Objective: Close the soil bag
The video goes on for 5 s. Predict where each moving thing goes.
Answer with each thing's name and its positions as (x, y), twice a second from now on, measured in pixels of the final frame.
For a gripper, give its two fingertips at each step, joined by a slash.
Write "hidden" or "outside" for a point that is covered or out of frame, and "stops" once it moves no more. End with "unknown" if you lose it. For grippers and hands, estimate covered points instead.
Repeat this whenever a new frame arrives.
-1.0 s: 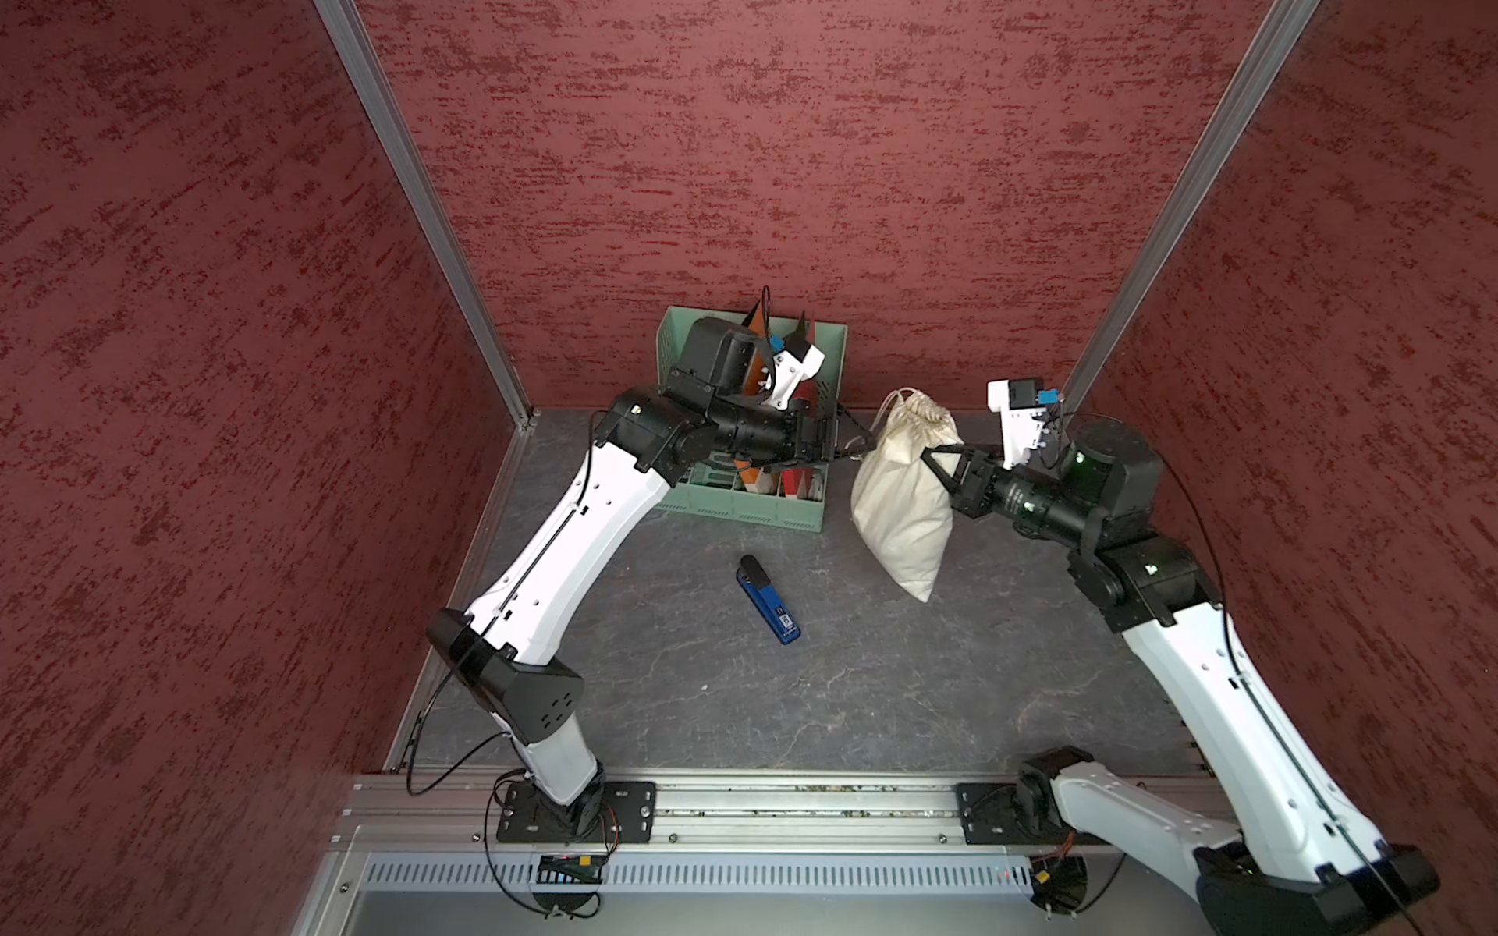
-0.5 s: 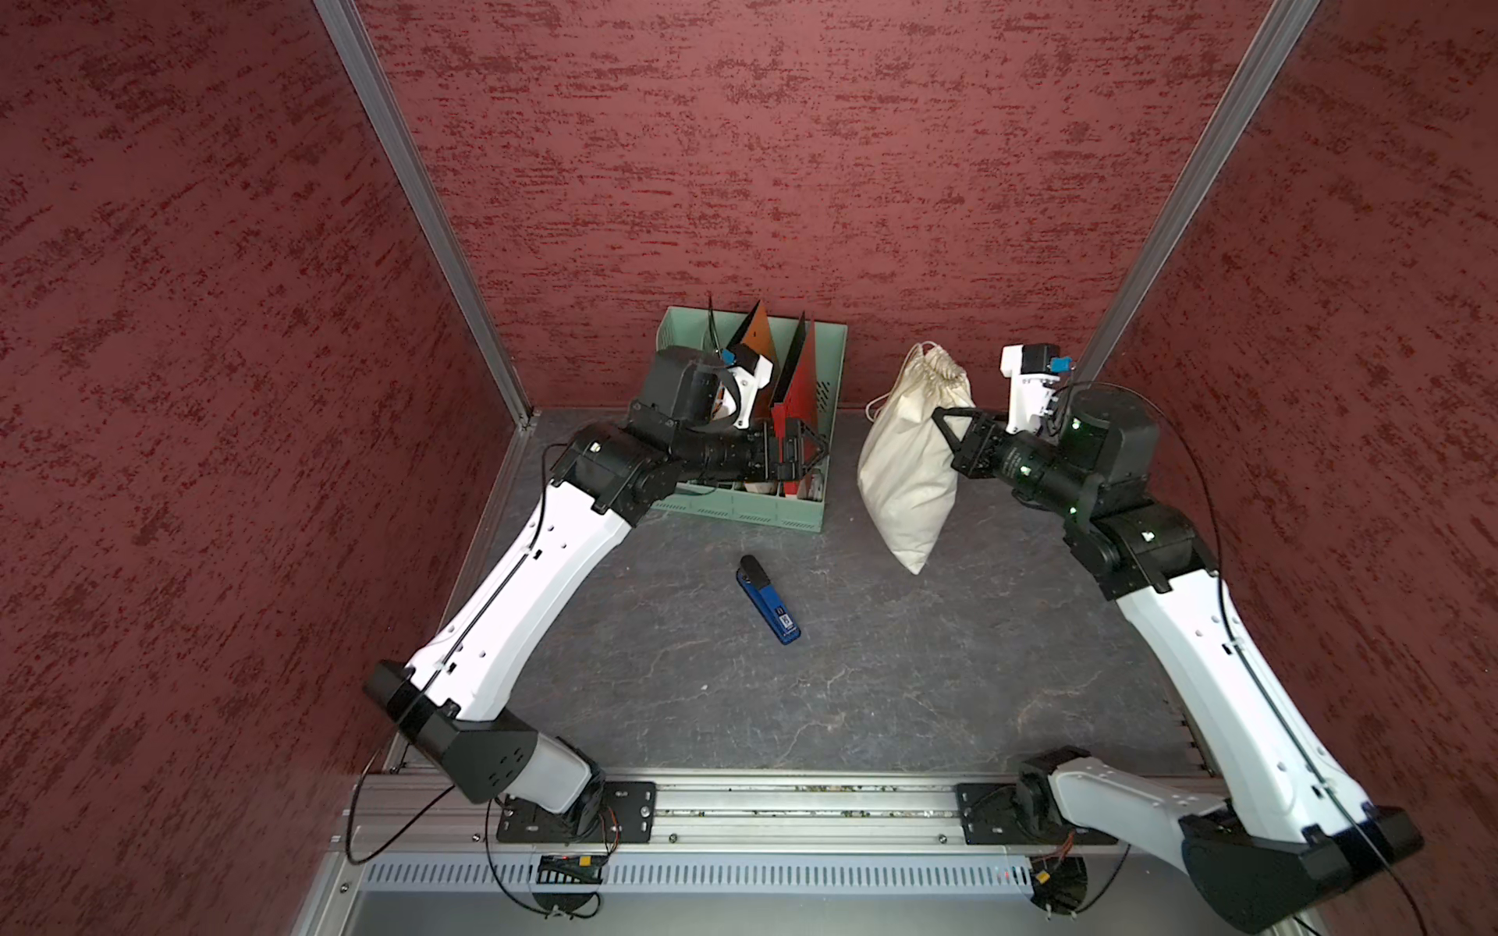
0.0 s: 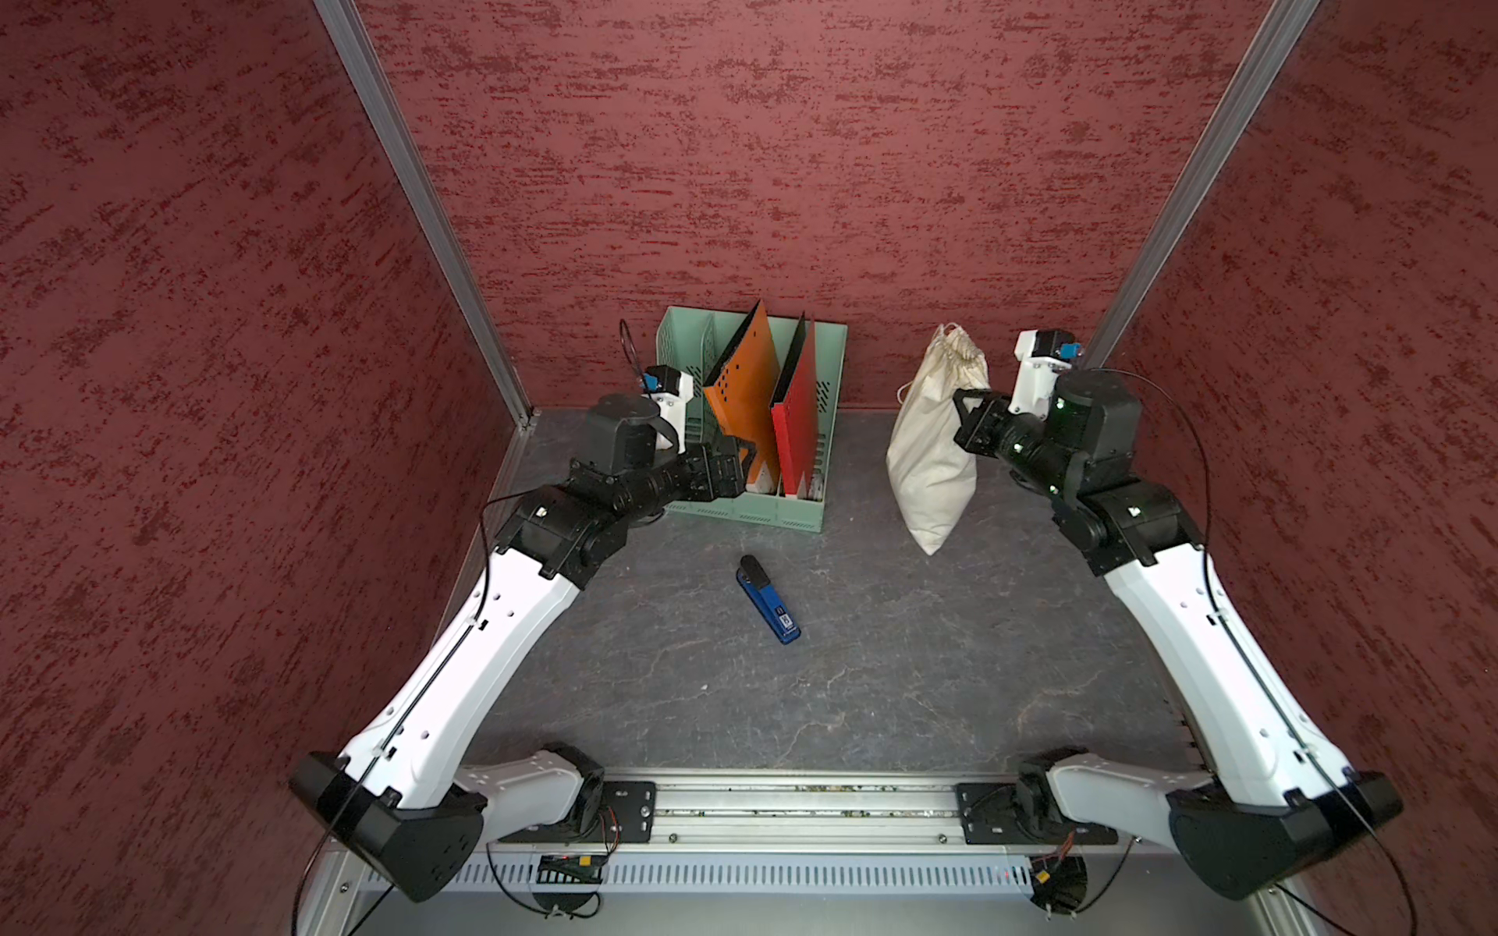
cream cloth drawstring bag: (936, 440) (927, 414) (922, 417) (927, 428) (922, 432) (924, 447) (935, 458) (945, 466) (948, 478) stops
robot's left gripper: (693, 449)/(754, 449) (674, 474)/(732, 474) (667, 481)/(726, 484) (666, 484)/(724, 487) (652, 483)/(710, 487) (649, 487)/(707, 492) (654, 482)/(711, 486) (660, 483)/(717, 487) (675, 483)/(730, 489) stops
robot's right gripper: (957, 394)/(959, 394) (953, 374)/(955, 375) (944, 378)/(946, 378) (948, 391)/(950, 391) (942, 397)/(944, 398) (943, 412)/(945, 412) (962, 430)/(963, 431) (986, 445)/(987, 445) (966, 476)/(967, 476) (960, 490)/(963, 489) (941, 493)/(980, 487)

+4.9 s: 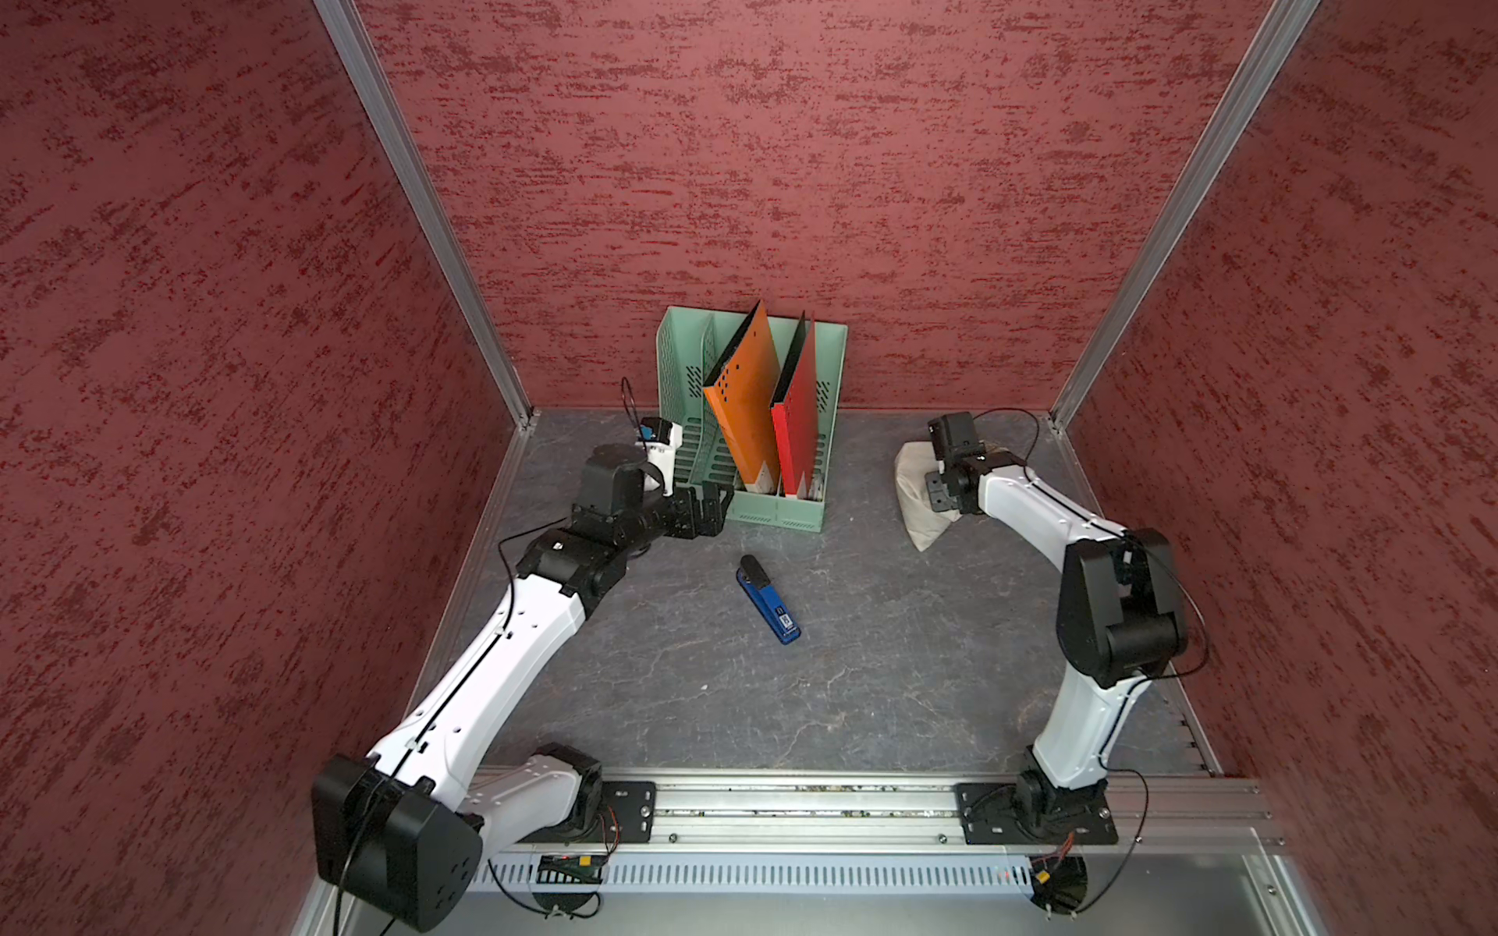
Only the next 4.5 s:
robot's left gripper: (677, 486)/(732, 491) (673, 484)/(729, 489) (665, 485)/(722, 488) (641, 485)/(701, 486) (575, 513)/(637, 501) (555, 533)/(613, 517) (553, 534)/(607, 519) (591, 519)/(642, 515) stops
robot's right gripper: (947, 493)/(976, 488) (935, 492)/(989, 486) (937, 479)/(995, 476) (956, 461)/(1018, 467) (966, 475)/(1022, 479) (947, 524)/(998, 524) (969, 514)/(1021, 521) (953, 529)/(1006, 532) stops

